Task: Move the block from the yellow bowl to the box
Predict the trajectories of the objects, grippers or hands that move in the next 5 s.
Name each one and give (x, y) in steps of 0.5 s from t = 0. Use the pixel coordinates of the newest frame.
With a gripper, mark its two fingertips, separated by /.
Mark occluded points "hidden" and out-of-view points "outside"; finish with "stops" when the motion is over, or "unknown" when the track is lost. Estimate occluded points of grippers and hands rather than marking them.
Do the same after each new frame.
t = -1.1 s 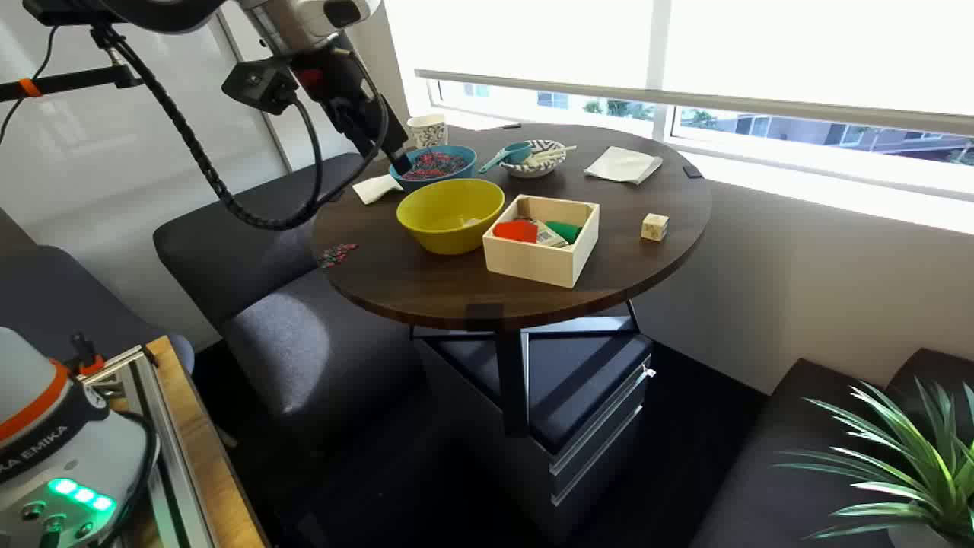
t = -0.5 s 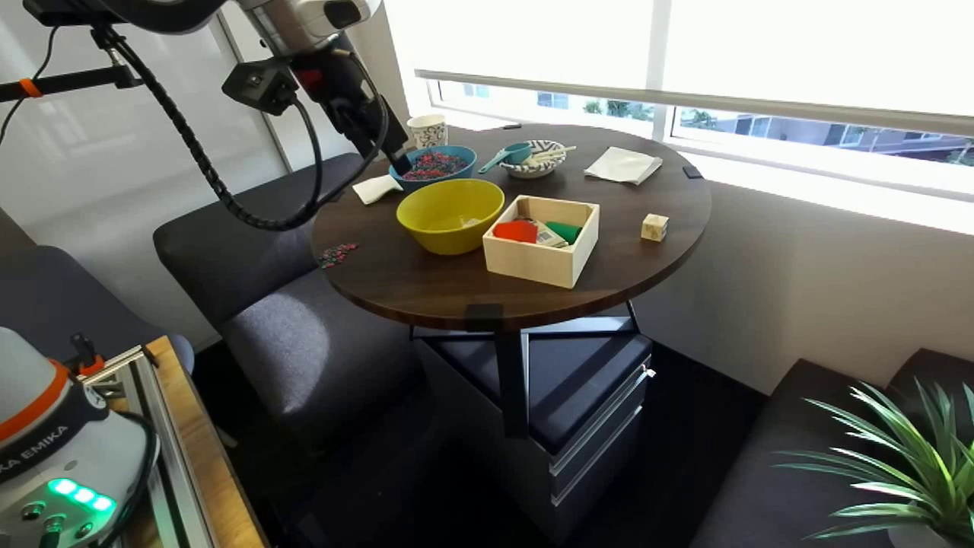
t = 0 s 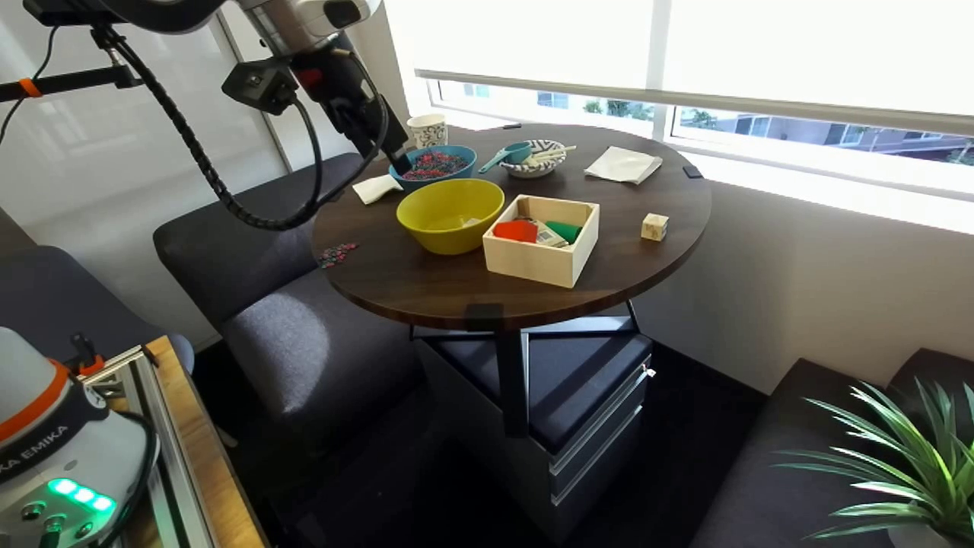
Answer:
gripper: (405, 172)/(373, 160) (417, 184)/(389, 168) (432, 188)/(405, 171) (439, 178)/(407, 168) (441, 177)/(408, 168) (446, 177)/(413, 168) (451, 208)/(420, 196) (469, 222)/(439, 209) (478, 226)/(448, 214) (483, 224)/(453, 212) (481, 234)/(453, 222)

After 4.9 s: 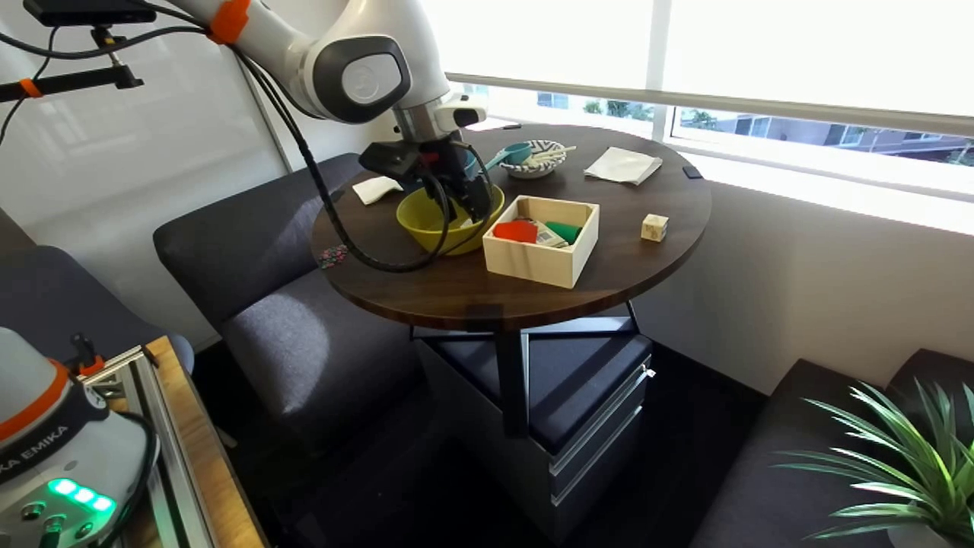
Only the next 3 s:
wooden letter block: (469, 230) (459, 226) (457, 209) (475, 194) (495, 181) (526, 191) (542, 213)
gripper: (481, 233)/(452, 222) (457, 226)/(444, 221) (453, 208)/(442, 203) (477, 193)/(468, 185) (479, 185)/(469, 177) (522, 176)/(512, 169) (542, 170)/(517, 153)

